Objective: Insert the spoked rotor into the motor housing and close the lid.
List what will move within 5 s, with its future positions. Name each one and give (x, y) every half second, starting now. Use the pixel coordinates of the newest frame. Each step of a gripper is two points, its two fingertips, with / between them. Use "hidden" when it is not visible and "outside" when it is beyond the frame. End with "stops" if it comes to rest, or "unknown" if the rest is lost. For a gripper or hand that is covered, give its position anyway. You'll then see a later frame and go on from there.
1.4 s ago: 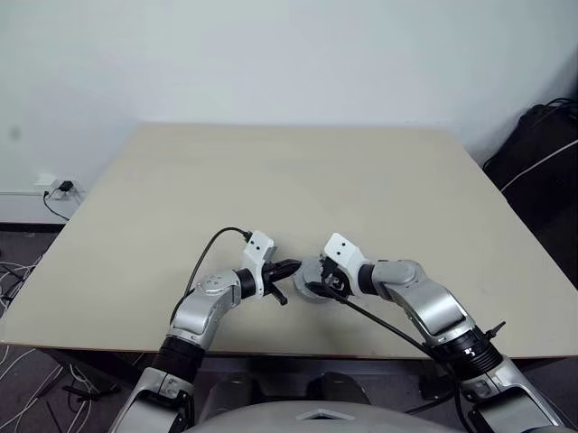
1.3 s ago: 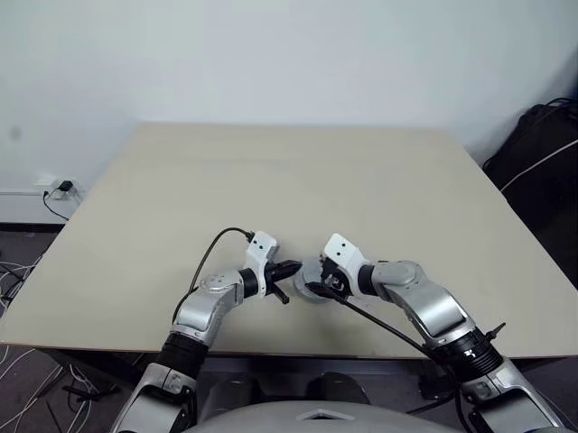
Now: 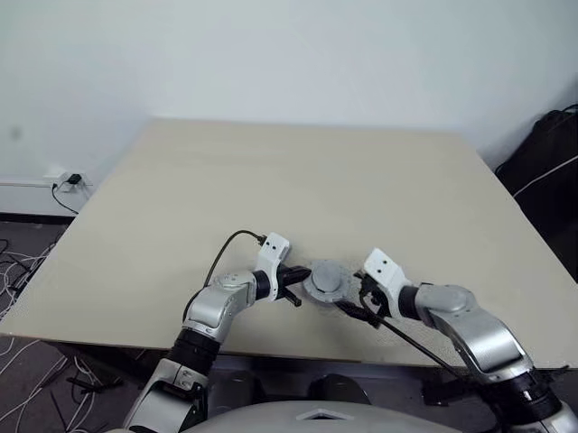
round gray lid: (327, 280) (325, 272) (323, 265) (322, 261) (322, 261) (321, 260) (318, 259) (316, 262) (312, 264) (305, 259) (297, 251)
gray motor housing: (326, 285) (325, 278) (323, 270) (322, 266) (322, 266) (321, 265) (318, 265) (316, 268) (312, 270) (305, 265) (297, 258)
left gripper: (312, 271)/(308, 281) (312, 270)/(308, 280) (312, 270)/(308, 279) (312, 270)/(308, 279) (312, 270)/(308, 279) (312, 270)/(307, 279) (308, 270)/(304, 279) (301, 268)/(298, 276) (275, 254)/(272, 266) (256, 251)/(255, 265) (248, 260)/(250, 272)
right gripper: (333, 302)/(354, 273) (346, 282)/(360, 268) (358, 262)/(367, 264) (353, 250)/(358, 259) (323, 252)/(330, 260) (317, 257)/(323, 267) (319, 262)/(325, 273) (315, 268)/(322, 279) (310, 271)/(318, 282) (307, 265)/(314, 278) (304, 255)/(311, 270)

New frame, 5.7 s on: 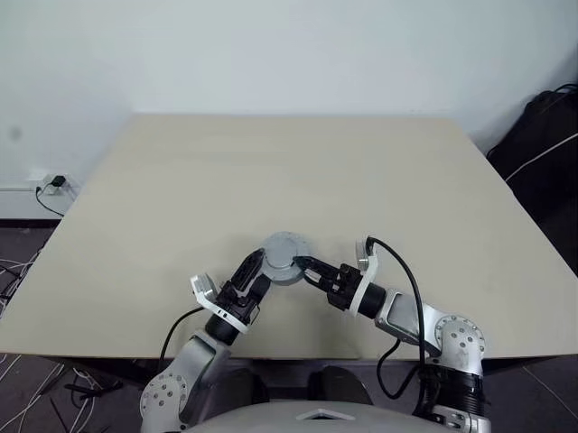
round gray lid: (285, 254) (290, 255) (280, 261) (277, 262) (272, 265) (232, 227) (233, 208) (232, 217) (228, 228) stops
gray motor housing: (285, 261) (290, 262) (280, 268) (277, 269) (272, 272) (232, 233) (234, 213) (232, 222) (229, 234) stops
left gripper: (264, 248)/(272, 274) (268, 249)/(276, 273) (273, 250)/(278, 279) (276, 253)/(277, 275) (273, 256)/(273, 275) (232, 220)/(235, 237) (235, 201)/(237, 217) (235, 215)/(233, 233) (234, 233)/(227, 252) (225, 266)/(186, 267) (217, 251)/(178, 252)
right gripper: (293, 259)/(301, 275) (295, 260)/(303, 275) (289, 267)/(297, 282) (286, 267)/(295, 283) (293, 261)/(304, 273) (312, 278)/(341, 260) (321, 270)/(354, 253) (324, 275)/(357, 261) (326, 278)/(359, 267) (339, 270)/(374, 267) (345, 269)/(382, 266)

